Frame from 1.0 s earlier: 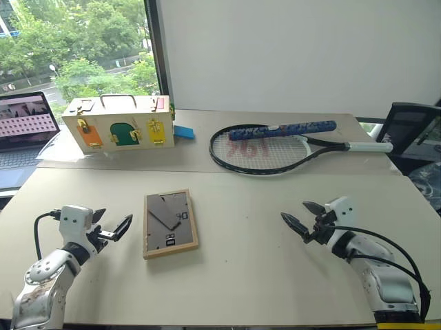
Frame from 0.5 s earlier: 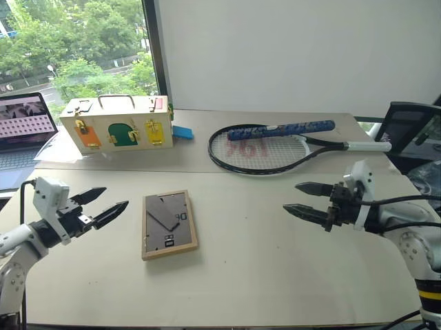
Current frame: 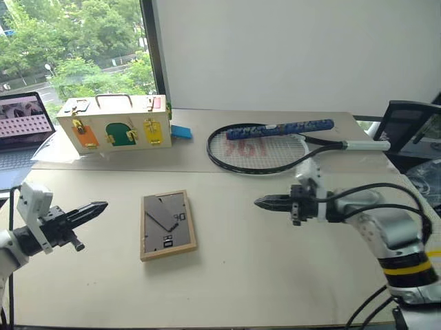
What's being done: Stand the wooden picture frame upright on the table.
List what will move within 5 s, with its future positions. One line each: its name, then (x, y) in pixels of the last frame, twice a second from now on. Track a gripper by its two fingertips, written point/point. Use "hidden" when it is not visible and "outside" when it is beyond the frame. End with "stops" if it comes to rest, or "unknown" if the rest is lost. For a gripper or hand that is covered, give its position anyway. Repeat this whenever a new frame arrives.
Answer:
wooden picture frame: (170, 223) (172, 222) (196, 222) (198, 225) (204, 227) (204, 227) (198, 228) (201, 228) (198, 225) (196, 205) (193, 179)
left gripper: (108, 204)/(106, 202) (146, 223)/(144, 222) (173, 221)/(171, 219) (174, 229)/(172, 227) (179, 233)/(177, 231) (140, 204)/(138, 202) (158, 214)/(155, 212) (178, 245)/(174, 246) (203, 238)/(196, 241) (195, 224)/(190, 226) (186, 205)/(182, 207)
right gripper: (254, 202)/(256, 201) (218, 218)/(220, 217) (220, 237)/(221, 235) (234, 226)/(236, 224) (228, 221)/(229, 219) (254, 225)/(256, 223) (251, 223)/(253, 221) (240, 230)/(242, 228) (223, 231)/(225, 229) (233, 212)/(235, 208) (246, 189)/(249, 182)

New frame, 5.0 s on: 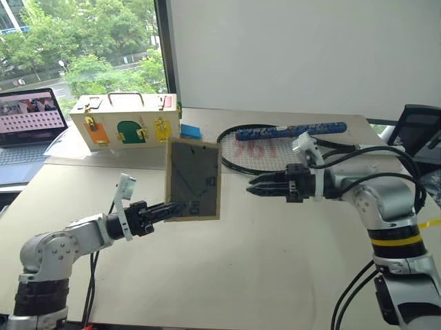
wooden picture frame: (193, 179) (200, 181) (207, 183) (216, 176) (229, 182) (230, 187) (232, 188) (232, 181) (225, 181) (218, 181) (223, 187)
left gripper: (186, 205)/(182, 207) (192, 203)/(188, 205) (198, 202)/(193, 204) (206, 191)/(201, 193) (219, 197)/(214, 199) (220, 203)/(215, 204) (205, 203)/(201, 204) (175, 201)/(170, 199) (172, 212)/(165, 201) (169, 223)/(159, 204) (171, 216)/(159, 198)
right gripper: (246, 189)/(249, 182) (254, 182)/(262, 168) (262, 175)/(274, 154) (270, 177)/(283, 147) (256, 179)/(264, 151) (249, 180)/(250, 164) (250, 177)/(249, 169) (247, 175)/(248, 169) (235, 188)/(237, 184) (222, 201)/(226, 199) (232, 216)/(238, 210)

